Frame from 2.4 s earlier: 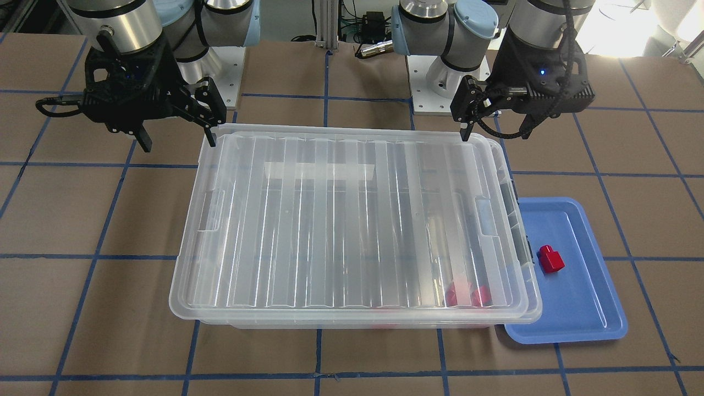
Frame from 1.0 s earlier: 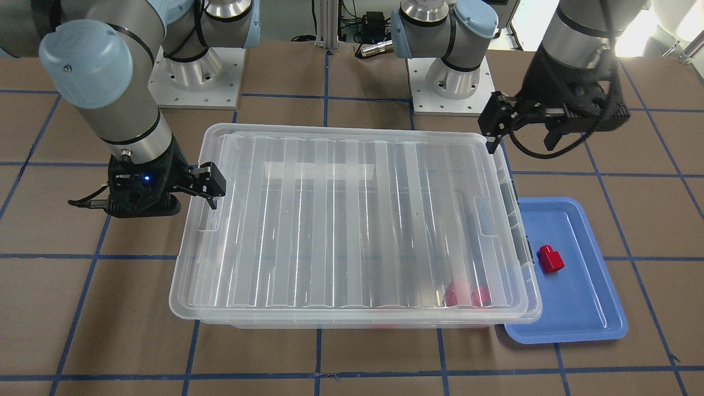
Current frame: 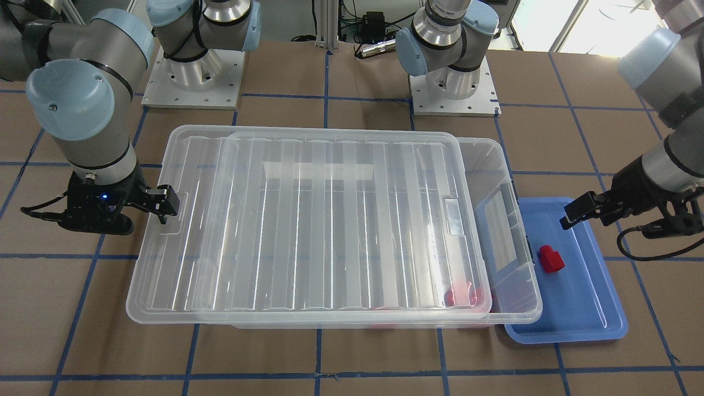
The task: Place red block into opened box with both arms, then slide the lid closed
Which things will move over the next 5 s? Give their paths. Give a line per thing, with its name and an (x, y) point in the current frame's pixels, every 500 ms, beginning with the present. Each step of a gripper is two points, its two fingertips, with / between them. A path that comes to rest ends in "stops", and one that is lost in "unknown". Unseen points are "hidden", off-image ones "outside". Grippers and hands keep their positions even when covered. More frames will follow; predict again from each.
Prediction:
clear plastic lid: (310, 223) (278, 223) (247, 223) (231, 223) stops
red block: (551, 260) (551, 260) (551, 260) (558, 257) (572, 252) (584, 246) (537, 239) (490, 233) (443, 226) (438, 228) (434, 230)
robot's left gripper: (600, 222)/(563, 225) (592, 248)/(561, 254) (575, 256)/(546, 265) (560, 257)/(535, 267) (559, 261)/(548, 266) (583, 250)/(571, 254) (526, 224)/(509, 225) (463, 223)/(447, 223) (446, 225)/(432, 225) (442, 226)/(428, 226) (463, 224)/(426, 224)
robot's right gripper: (161, 219)/(109, 215) (121, 219)/(66, 214) (84, 217)/(29, 211) (75, 216)/(20, 210) (74, 197)/(15, 191) (139, 160)/(77, 156) (182, 156)/(122, 155) (182, 156)/(123, 155) (182, 157)/(123, 156) stops

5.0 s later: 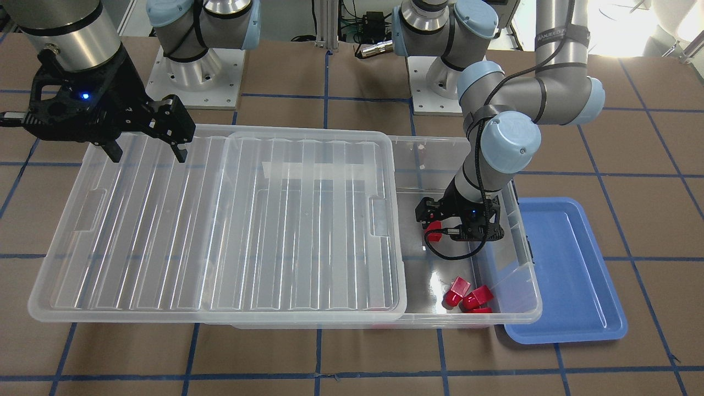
clear plastic lid: (231, 223) (231, 223) (231, 223) (242, 224) (263, 224) (284, 224) (320, 224) (343, 224) (355, 224) stops
robot's left gripper: (461, 225)/(426, 225) (493, 190)/(446, 190) (509, 160)/(458, 159) (513, 147)/(460, 145) (507, 154)/(455, 153) (510, 152)/(458, 151) (511, 150)/(460, 149) (512, 150)/(460, 148) (511, 149)/(459, 148) (511, 147)/(459, 145) (512, 142)/(460, 141)
robot's right gripper: (179, 158)/(119, 158) (77, 168)/(13, 169) (40, 181)/outside (66, 189)/(18, 189) (85, 193)/(39, 192) (123, 196)/(76, 197) (163, 195)/(116, 201) (191, 197)/(145, 204) (174, 188)/(121, 194) (183, 139)/(124, 142) (200, 127)/(141, 129)

